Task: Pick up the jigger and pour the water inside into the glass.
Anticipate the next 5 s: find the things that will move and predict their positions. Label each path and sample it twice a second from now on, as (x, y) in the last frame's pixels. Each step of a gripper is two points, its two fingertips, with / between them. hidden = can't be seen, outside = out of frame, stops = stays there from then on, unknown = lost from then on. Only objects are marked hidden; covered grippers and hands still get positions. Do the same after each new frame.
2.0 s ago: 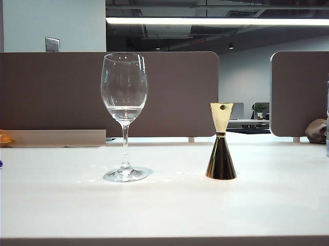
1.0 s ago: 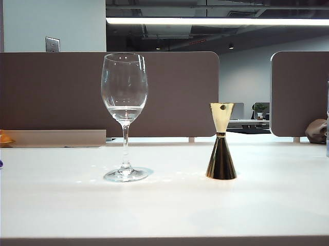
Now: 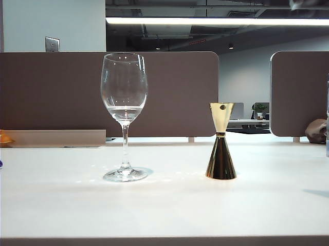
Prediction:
gold metal jigger: (221, 141) (221, 141) (221, 141) (221, 141) (221, 141) (221, 141) (221, 141) (221, 141) (224, 141) (222, 136) (221, 84)
robot's right gripper: outside (252, 20)/(252, 21) (252, 37)/(252, 37) (266, 108)/(266, 108) (242, 126)/(245, 127) (222, 134)/(237, 135) (215, 133)/(230, 135) (209, 134)/(224, 135) (212, 134)/(221, 136) (214, 134)/(218, 135) (214, 96)/(218, 97)

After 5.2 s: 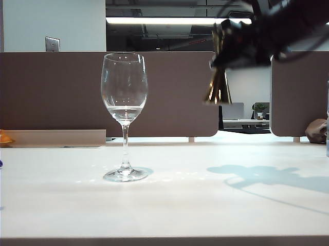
gold metal jigger: (220, 68) (216, 21) (213, 13) (201, 20) (180, 33) (176, 27) (174, 15) (176, 8) (177, 12) (173, 13) (171, 17)
robot's right gripper: (213, 68)/(216, 69) (208, 12)/(212, 14) (210, 10)/(214, 12) (192, 16)/(196, 18) (167, 31)/(171, 33) (167, 28)/(170, 30) (163, 10)/(166, 11) (165, 3)/(168, 4) (171, 14)/(174, 15) (164, 14)/(167, 14) (158, 15)/(161, 15)

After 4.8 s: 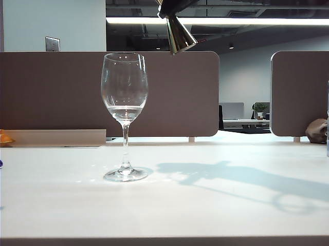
gold metal jigger: (172, 17) (170, 17) (171, 19) (164, 23) (165, 26) (169, 30) (170, 31) (168, 30) (169, 30) (165, 24) (160, 15)
robot's right gripper: (160, 15)/(163, 15) (159, 16)/(162, 16) (161, 21)/(164, 20) (155, 27)/(158, 26) (159, 29)/(162, 28) (159, 33)/(161, 31) (160, 35)/(161, 33) (161, 35)/(161, 33) (163, 38)/(163, 36) (157, 29)/(157, 26) (152, 18)/(152, 15)

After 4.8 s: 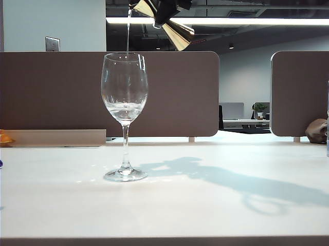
gold metal jigger: (162, 19) (158, 10) (155, 3) (154, 1) (178, 8) (204, 33) (211, 71) (204, 112) (202, 136) (199, 140) (199, 141)
robot's right gripper: (155, 25)/(155, 22) (151, 15)/(150, 11) (148, 4)/(147, 0) outside outside (206, 25)/(209, 25) (203, 72)/(207, 72) (196, 113)/(199, 113) (193, 135)/(196, 135) (191, 138)/(197, 138) (195, 161)/(210, 162)

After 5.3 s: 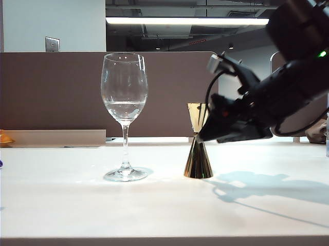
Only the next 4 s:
robot's right gripper: (197, 139)/(215, 141) (249, 111)/(249, 111) (302, 66)/(303, 66) outside outside outside outside stops

